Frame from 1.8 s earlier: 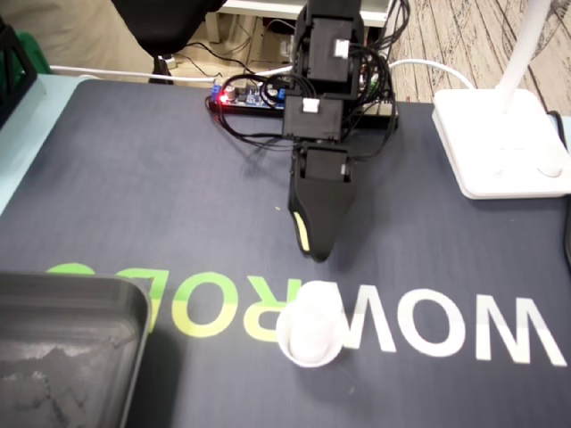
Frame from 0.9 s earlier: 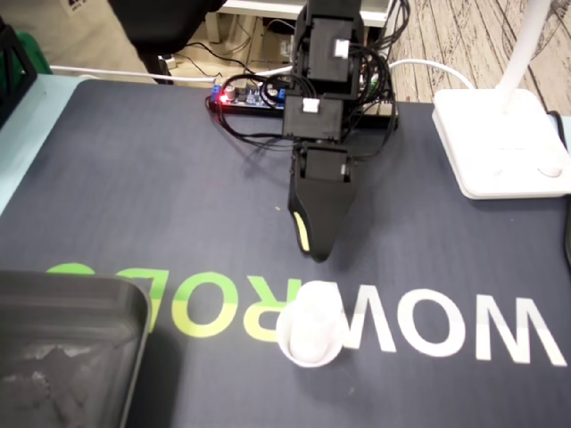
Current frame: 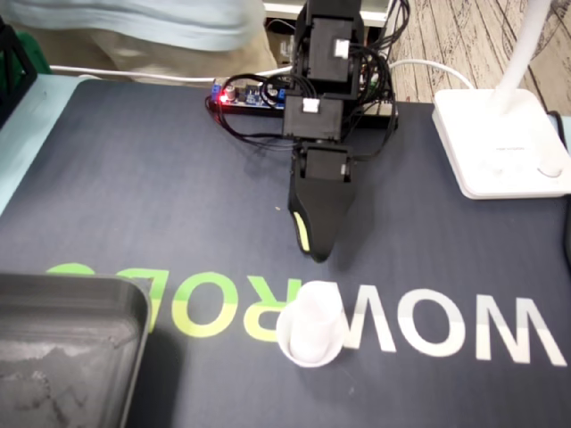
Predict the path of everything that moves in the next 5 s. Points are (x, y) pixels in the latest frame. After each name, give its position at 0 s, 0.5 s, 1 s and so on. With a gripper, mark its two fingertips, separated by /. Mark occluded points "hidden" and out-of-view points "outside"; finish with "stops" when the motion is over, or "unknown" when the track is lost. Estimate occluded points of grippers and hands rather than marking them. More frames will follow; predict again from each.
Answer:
black robot gripper: (307, 253)/(319, 259) (307, 253)/(319, 259) (307, 253)/(319, 259) (307, 253)/(319, 259) (305, 257)/(333, 259) (302, 259)/(361, 250) (296, 241)/(376, 235) (289, 225)/(379, 226) (284, 218)/(378, 221) (274, 218)/(385, 222) (276, 255)/(372, 258)

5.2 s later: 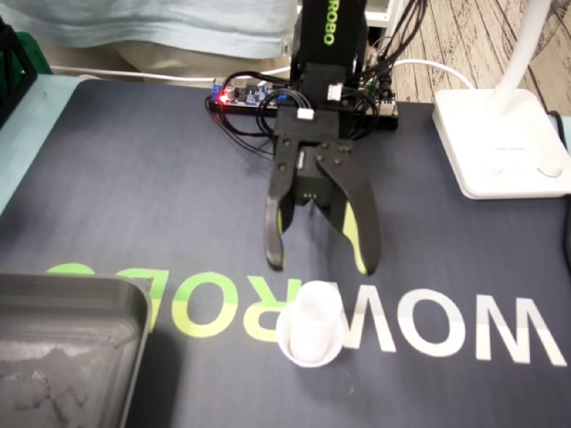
white plastic tube: (314, 322) (314, 322) (314, 322) (313, 322) (310, 322) (307, 318) (307, 311) (297, 292) (153, 293) hidden hidden
black robot gripper: (277, 269)/(367, 273) (273, 300)/(358, 308) (274, 346)/(360, 350) (279, 351)/(348, 358) (282, 354)/(336, 361) (285, 356)/(326, 362) (287, 353)/(326, 358) (272, 336)/(317, 342) (105, 345)/(124, 361) outside outside

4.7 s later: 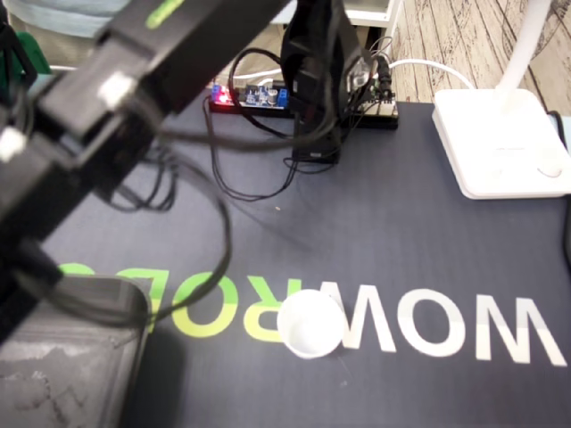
white plastic tube: hidden hidden hidden (204, 301) (246, 292) (315, 276) (315, 296) (309, 309) (311, 313) (312, 317) (312, 318)
black robot gripper: outside outside outside (150, 342)/(170, 350) (202, 331)/(229, 338) (289, 312)/(328, 317) (291, 336)/(333, 343) (284, 357)/(326, 364) (288, 360)/(328, 366) (289, 361)/(334, 367) (291, 342)/(355, 351)

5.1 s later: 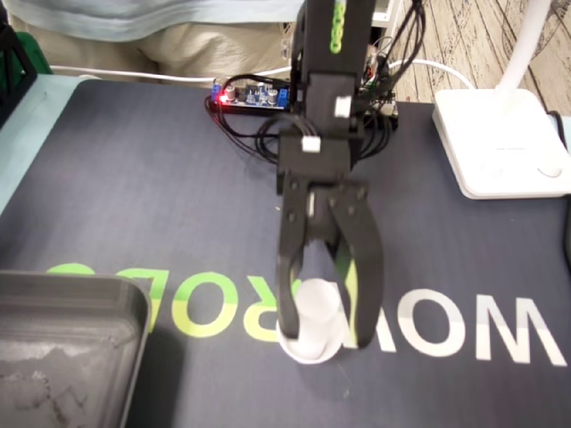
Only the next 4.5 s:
black robot gripper: (292, 337)/(360, 347) (310, 265)/(367, 259) (301, 260)/(324, 260) (297, 251)/(308, 262) (301, 254)/(302, 259) stops

